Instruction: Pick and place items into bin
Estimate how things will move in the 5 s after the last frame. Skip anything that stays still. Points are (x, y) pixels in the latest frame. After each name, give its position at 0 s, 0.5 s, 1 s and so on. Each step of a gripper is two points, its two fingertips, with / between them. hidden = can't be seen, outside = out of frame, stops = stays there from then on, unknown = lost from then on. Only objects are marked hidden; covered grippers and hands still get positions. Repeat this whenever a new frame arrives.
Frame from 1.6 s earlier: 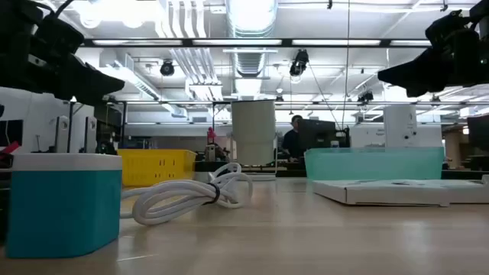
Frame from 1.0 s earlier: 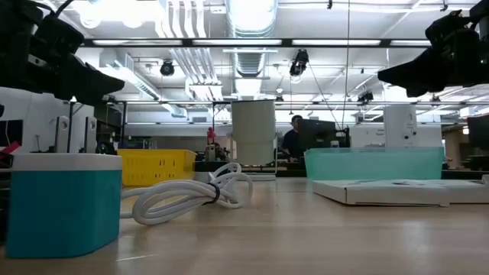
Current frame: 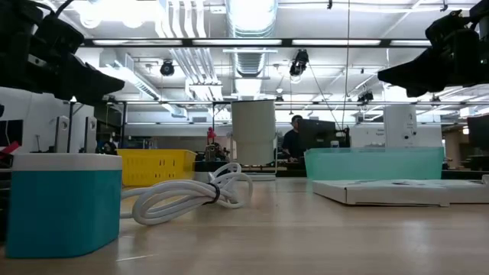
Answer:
robot's left gripper: (122, 94)/(122, 94) (122, 94)/(122, 94) (122, 94)/(122, 94) (122, 94)/(122, 94) (122, 94)/(122, 94) (122, 94)/(122, 94) (122, 94)/(122, 94) (122, 94)/(122, 94) (122, 94)/(122, 94) (125, 81)/(125, 81) (132, 69)/(132, 68)
robot's right gripper: (377, 77)/(377, 77) (377, 77)/(377, 77) (377, 77)/(377, 77) (377, 77)/(377, 77) (377, 78)/(377, 78) (377, 77)/(377, 77) (377, 77)/(377, 77) (377, 77)/(377, 77) (377, 77)/(377, 77) (377, 53)/(377, 53) (377, 51)/(377, 51)

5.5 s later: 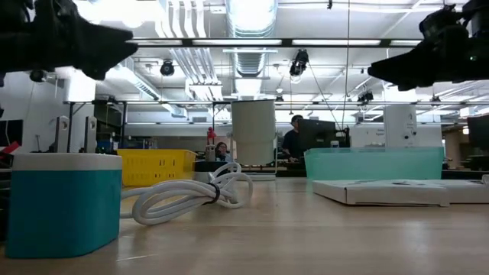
flat white product box: (447, 190) (447, 190) (447, 190) (447, 190) (447, 190) (447, 190) (447, 189) (435, 169) (408, 125) (382, 96) (357, 86)
robot's left gripper: (141, 53)/(136, 44) (147, 37)/(143, 25) (155, 40)/(151, 27) (167, 62)/(164, 49) (182, 54)/(181, 42) (189, 50)/(189, 39) (189, 51)/(189, 40) (189, 51)/(189, 40) (189, 52)/(189, 40) (189, 50)/(190, 41) (225, 58)/(231, 45)
robot's right gripper: (369, 68)/(366, 72) (372, 41)/(361, 53) (399, 43)/(379, 62) outside/(459, 99) outside outside/(487, 187) outside outside (464, 149)/(464, 149) (356, 75)/(356, 75) (327, 93)/(327, 92)

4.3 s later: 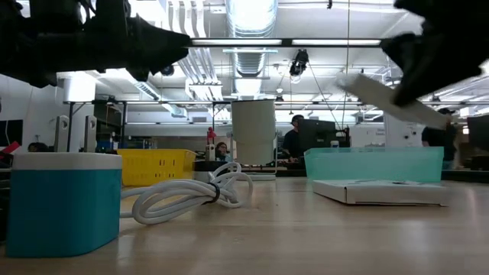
flat white product box: (394, 102) (369, 91) (343, 80) (318, 69) (301, 65) (285, 61) (244, 70) (192, 94) (161, 118) (157, 134) (163, 134)
robot's left gripper: (189, 51)/(189, 41) (207, 62)/(210, 49) (248, 57)/(256, 43) (279, 61)/(289, 48) (294, 67)/(301, 60) (288, 61)/(289, 60) (225, 58)/(226, 57) (186, 77)/(186, 77) (158, 102)/(158, 103) (158, 121)/(157, 122) (163, 119)/(162, 121)
robot's right gripper: (392, 104)/(392, 104) (335, 82)/(335, 82) (319, 90)/(319, 90) (316, 90)/(315, 89) (315, 89)/(315, 89) (313, 89)/(313, 84) (313, 92)/(314, 82) (314, 91)/(314, 83) (314, 91)/(314, 85) (316, 93)/(316, 87) (316, 94)/(316, 88)

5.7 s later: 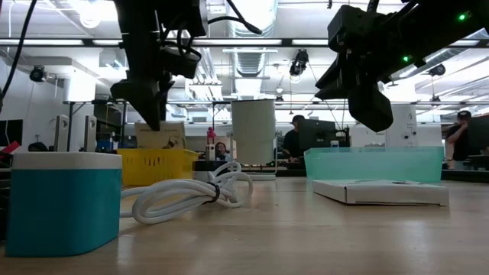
flat white product box: (380, 192) (380, 192) (380, 192) (380, 192) (380, 192) (380, 192) (380, 191) (359, 145) (344, 66) (337, 26) (317, 15)
robot's left gripper: (162, 121)/(157, 128) (163, 121)/(156, 126) (182, 117)/(175, 120) (180, 118)/(173, 121) (179, 119)/(172, 123) (181, 119)/(174, 123) (182, 119)/(175, 123) (194, 116)/(187, 120) (270, 56)/(257, 64) (288, 2)/(276, 16) outside/(290, 10)
robot's right gripper: (317, 95)/(317, 89) (317, 95)/(317, 89) (318, 113)/(314, 108) (440, 92)/(424, 91) (442, 162)/(406, 157) (432, 196)/(397, 187) (439, 207)/(428, 205) (390, 150)/(389, 150) (376, 62)/(376, 62) (374, 1)/(374, 1) (344, 0)/(344, 0)

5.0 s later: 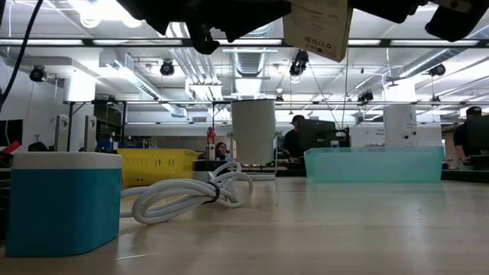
flat white product box: (318, 15) (311, 14) (298, 26) (249, 57) (198, 88) (188, 95) (180, 99) (168, 109) (167, 128) (173, 131) (173, 130)
robot's left gripper: outside/(289, 11) outside (290, 11)/(289, 12) (238, 56)/(238, 56) (207, 76)/(207, 76) (189, 91)/(187, 92) (179, 94)/(177, 95) (163, 98)/(161, 99) (165, 124)/(164, 126) (177, 120)/(173, 123) (174, 123)/(171, 126)
robot's right gripper: outside outside (329, 14)/(323, 13) (314, 41)/(305, 39) (308, 48)/(304, 46) (311, 55)/(308, 53) (311, 55)/(308, 54) (311, 54)/(308, 54) (310, 53)/(308, 53) stops

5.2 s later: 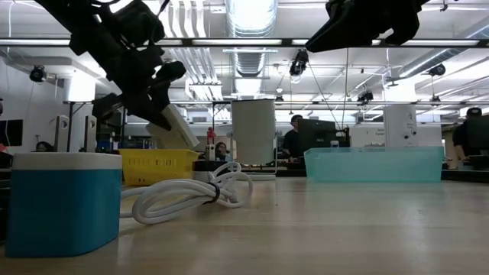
flat white product box: (173, 131) (171, 136) (166, 144) (161, 150) hidden hidden hidden hidden hidden hidden hidden
robot's left gripper: (174, 123)/(171, 126) (177, 122)/(166, 129) (177, 117)/(163, 125) (157, 121)/(138, 124) (185, 75)/(177, 74) (198, 94)/(191, 87) (202, 108)/(180, 100) (218, 141)/(201, 141) (220, 168)/(204, 172) (226, 175)/(209, 183) (236, 166)/(221, 173)
robot's right gripper: (308, 50)/(306, 49) (308, 50)/(306, 49) (309, 51)/(306, 49) (309, 51)/(306, 49) (309, 51)/(307, 50) (313, 59)/(311, 58) (315, 60)/(312, 59) (321, 70)/(318, 69) stops

